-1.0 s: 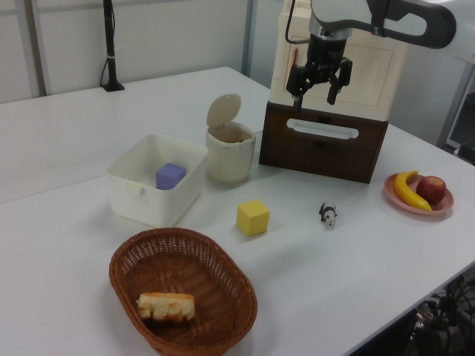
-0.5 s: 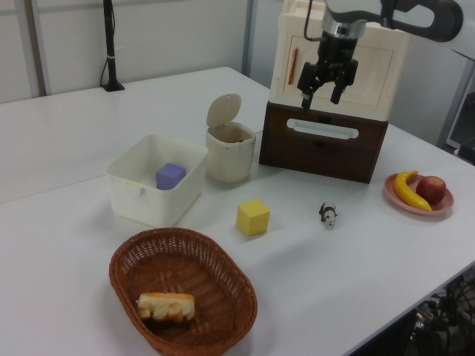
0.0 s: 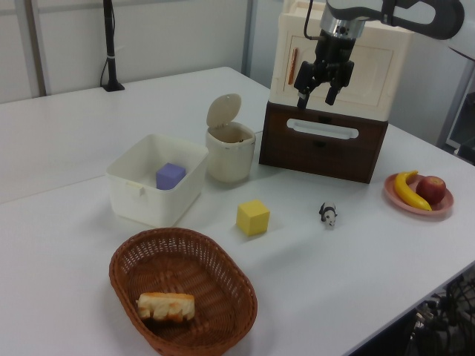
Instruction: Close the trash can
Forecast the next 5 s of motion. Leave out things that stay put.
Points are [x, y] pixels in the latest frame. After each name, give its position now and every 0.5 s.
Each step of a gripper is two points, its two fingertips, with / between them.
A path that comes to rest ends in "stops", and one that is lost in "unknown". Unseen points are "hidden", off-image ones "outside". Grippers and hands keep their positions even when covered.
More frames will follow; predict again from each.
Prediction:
gripper: [328, 104]/[302, 108] [304, 91]/[290, 91] [286, 81]/[286, 81] [269, 81]/[268, 81] [243, 78]/[242, 78] [233, 65]/[233, 65] [233, 72]/[232, 72] [232, 79]/[232, 79] [231, 83]/[231, 83] [231, 91]/[230, 91] [233, 93]/[233, 93]

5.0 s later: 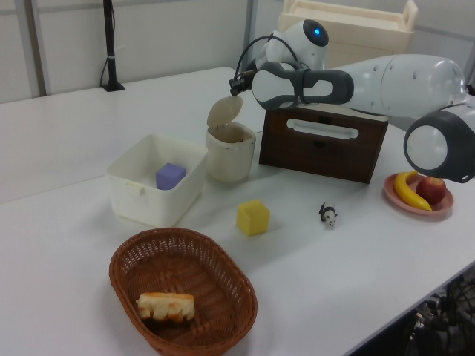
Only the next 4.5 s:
cream trash can lid: [225, 111] [226, 114] [228, 119] [230, 126] [231, 132] stops
gripper: [234, 93]/[233, 93] [234, 100]/[234, 100] [235, 109]/[235, 109] [237, 120]/[237, 120] [238, 135]/[238, 135] [238, 136]/[238, 136] [243, 77]/[243, 77] [280, 97]/[266, 101] [352, 103]/[327, 115] [342, 113]/[315, 123]

